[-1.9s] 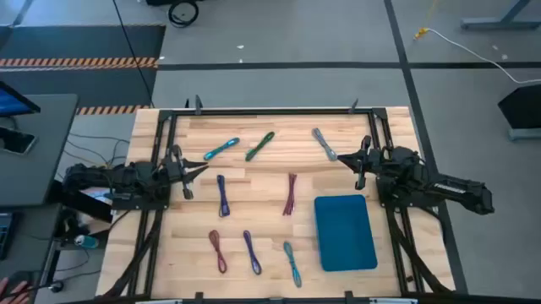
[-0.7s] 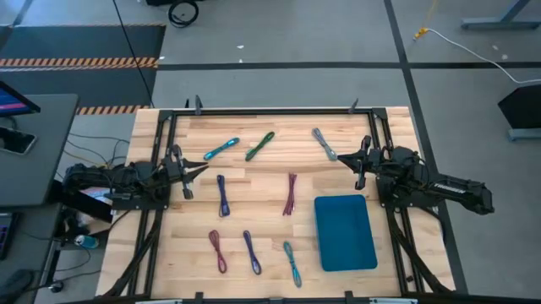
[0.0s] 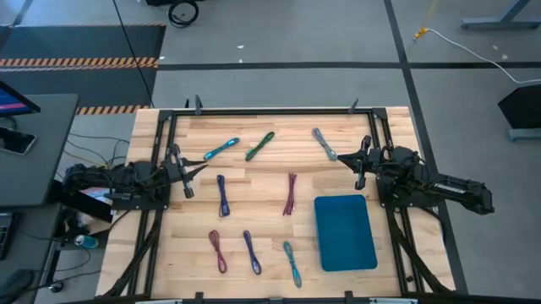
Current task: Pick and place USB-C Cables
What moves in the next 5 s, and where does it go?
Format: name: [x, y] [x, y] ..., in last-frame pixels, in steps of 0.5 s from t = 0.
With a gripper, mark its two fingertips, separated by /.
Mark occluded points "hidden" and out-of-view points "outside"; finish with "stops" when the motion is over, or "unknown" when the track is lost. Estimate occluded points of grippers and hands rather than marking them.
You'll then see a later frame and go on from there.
robot's left gripper: [207, 162]/[208, 165] [203, 153]/[204, 154] [193, 138]/[194, 139] [190, 134]/[190, 135] [181, 130]/[182, 132] [171, 121]/[174, 128] [173, 122]/[176, 129] stops
robot's right gripper: [337, 158]/[337, 156] [337, 158]/[337, 156] [356, 137]/[355, 136] [357, 133]/[357, 132] [358, 124]/[358, 122] [330, 115]/[334, 112] [321, 127]/[329, 120] [323, 145]/[331, 138] [321, 153]/[329, 146] [320, 150]/[327, 143] [316, 150]/[324, 143]

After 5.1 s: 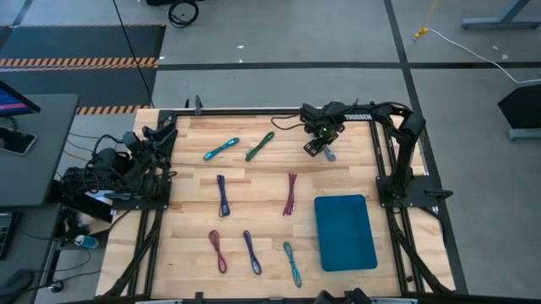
gray bundled cable: [325, 144] [324, 145] [324, 151] [324, 157] [326, 172] [335, 225] [345, 246] [353, 243] [358, 236] stops
robot's right gripper: [318, 151]/[326, 145] [320, 153]/[326, 148] [321, 150]/[322, 149] [308, 136]/[308, 135] [329, 175]/[330, 174] [346, 226]/[348, 226] [355, 247]/[357, 247] [358, 239]/[359, 239] [359, 236]/[361, 236] stops

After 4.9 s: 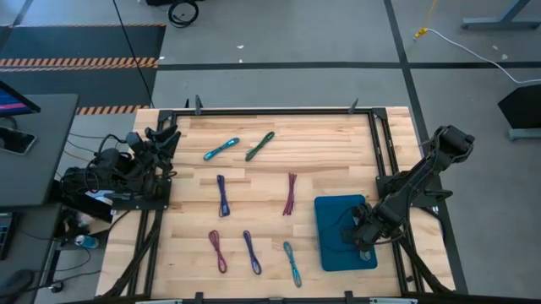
turquoise bundled cable: [221, 149] [221, 149] [221, 149] [221, 149] [221, 149] [221, 149] [222, 149] [223, 149] [222, 147] [224, 134] [231, 124]
robot's left gripper: [178, 126]/[181, 132] [179, 127]/[183, 133] [203, 141]/[209, 147] [212, 142]/[220, 149] [218, 136]/[224, 143] [213, 143]/[219, 149] [214, 146]/[220, 153] [219, 151]/[224, 156] [221, 154]/[222, 154] [222, 136]/[223, 137] [231, 124]/[232, 125]
robot's right gripper: [360, 238]/[363, 238] [339, 232]/[347, 232] [309, 177]/[314, 174] [304, 152]/[307, 147] [302, 160]/[303, 154] [306, 158]/[304, 151] [311, 157]/[309, 149] [311, 157]/[309, 149] [311, 157]/[309, 149] [316, 144]/[316, 137] [296, 134]/[299, 127]

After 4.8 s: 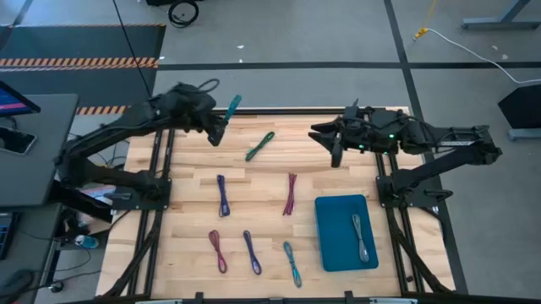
turquoise bundled cable: [227, 118] [237, 133] [247, 140] [256, 142] [259, 141] [260, 139] [263, 139] [265, 133] [278, 133] [306, 157] [330, 195]
robot's left gripper: [227, 122]/[228, 123] [237, 137]/[237, 137] [242, 146]/[242, 147] [255, 148]/[256, 149] [259, 147]/[259, 148] [259, 145]/[260, 148] [263, 145]/[263, 151] [263, 138]/[265, 154] [261, 141]/[263, 156] [258, 145]/[260, 160] [258, 144]/[259, 159]
robot's right gripper: [309, 134]/[311, 128] [277, 130]/[280, 122] [264, 129]/[268, 117] [264, 140]/[264, 127] [264, 137]/[265, 124] [265, 130]/[265, 130] [266, 126]/[266, 126] [267, 122]/[267, 122] [277, 115]/[277, 115] [315, 152]/[315, 152] [339, 200]/[339, 200]

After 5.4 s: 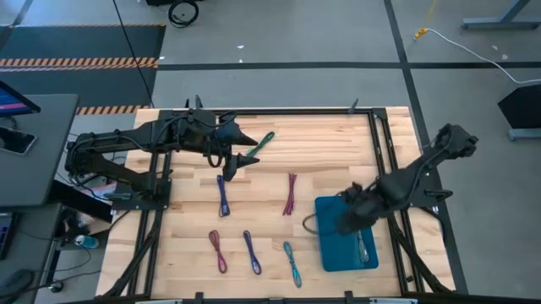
turquoise bundled cable: [349, 225] [354, 241] [354, 244] stops
green bundled cable: [260, 146] [260, 146] [260, 146] [260, 146] [260, 146] [260, 146] [260, 146] [260, 146] [255, 136] [250, 126] [246, 120]
robot's left gripper: [258, 144]/[259, 160] [257, 144]/[259, 160] [257, 144]/[259, 160] [257, 145]/[259, 160] [248, 124]/[257, 137] [246, 133]/[256, 143] [247, 148]/[256, 156] [251, 149]/[259, 157] [252, 155]/[258, 160] [246, 151]/[246, 151] [236, 127]/[236, 127]
robot's right gripper: [355, 227]/[355, 227] [355, 232]/[355, 232] [355, 233]/[355, 233] [354, 235]/[357, 233] [328, 197]/[332, 194] [322, 152]/[325, 147] [319, 156]/[321, 150] [317, 158]/[318, 152] [316, 160]/[317, 154] [319, 153]/[321, 147] [314, 131]/[318, 126]

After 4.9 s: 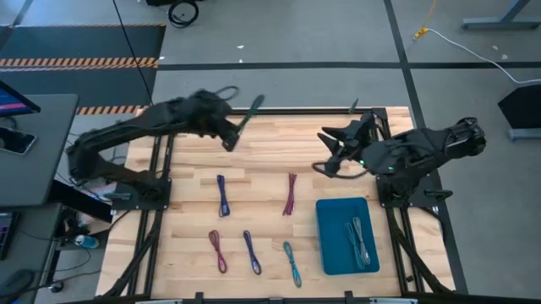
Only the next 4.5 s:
green bundled cable: [247, 118] [244, 125] [243, 129] [244, 129] [250, 131] [257, 134] [260, 134] [278, 145] [316, 183] [350, 240]
robot's left gripper: [239, 129]/[239, 129] [233, 135]/[233, 136] [235, 141]/[235, 142] [235, 142]/[235, 142] [242, 144]/[242, 144] [248, 143]/[248, 143] [249, 141]/[250, 143] [249, 146]/[248, 150] [242, 141]/[242, 143] [242, 140]/[242, 142]
robot's right gripper: [319, 133]/[323, 128] [282, 127]/[284, 122] [253, 132]/[255, 125] [252, 125]/[253, 115] [254, 122]/[254, 111] [256, 141]/[252, 130] [255, 133]/[254, 131] [260, 136]/[260, 135] [322, 181]/[322, 180] [336, 227]/[337, 226]

